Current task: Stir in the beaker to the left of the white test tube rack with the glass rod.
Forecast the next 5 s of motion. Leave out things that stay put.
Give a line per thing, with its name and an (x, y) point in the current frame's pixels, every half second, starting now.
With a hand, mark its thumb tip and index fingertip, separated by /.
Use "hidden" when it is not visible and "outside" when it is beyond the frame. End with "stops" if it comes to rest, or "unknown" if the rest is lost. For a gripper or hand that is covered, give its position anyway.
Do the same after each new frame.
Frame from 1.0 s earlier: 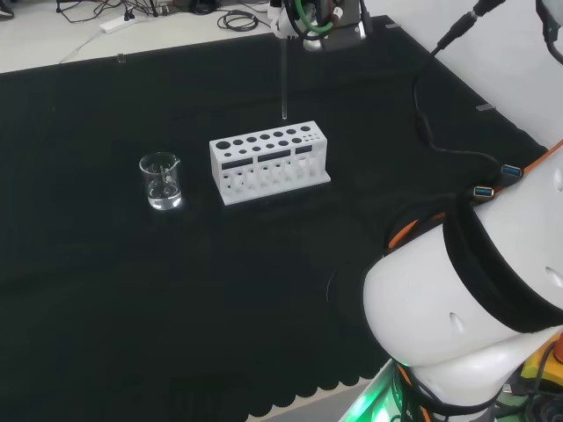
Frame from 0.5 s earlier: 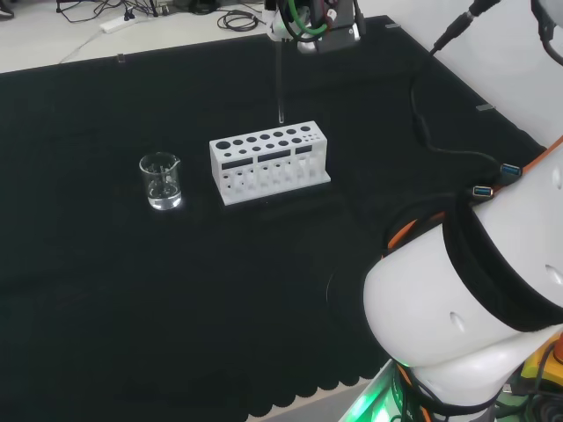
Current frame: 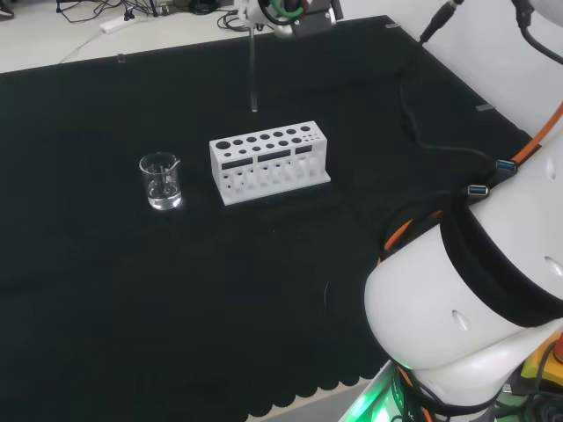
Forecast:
glass stirring rod: (252, 63) (225, 65) (182, 87) (166, 96) (157, 102) (151, 107) (158, 111) (163, 116) (162, 128) (163, 149) (156, 144)
five-fingered robot hand: (254, 22)/(245, 18) (224, 22)/(215, 18) (181, 45)/(171, 40) (165, 54)/(155, 49) (155, 60)/(144, 55) (148, 65)/(138, 61) (156, 69)/(146, 65) (162, 75)/(152, 70) (161, 89)/(151, 83) (161, 112)/(150, 106) (152, 107)/(141, 102)

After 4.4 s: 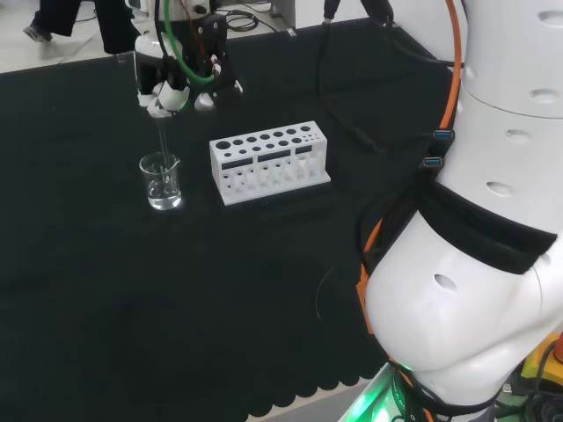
glass stirring rod: (165, 149) (158, 145) (151, 141) (148, 138) (160, 144) (156, 153) (145, 147) (144, 135) (154, 133) (163, 131) (167, 132)
five-fingered robot hand: (163, 113)/(152, 107) (154, 108)/(143, 103) (145, 103)/(133, 98) (141, 100)/(130, 95) (157, 107)/(145, 101) (150, 118)/(139, 112) (137, 111)/(126, 105) (135, 97)/(124, 91) (150, 95)/(138, 89) (164, 93)/(152, 87) (170, 93)/(159, 88)

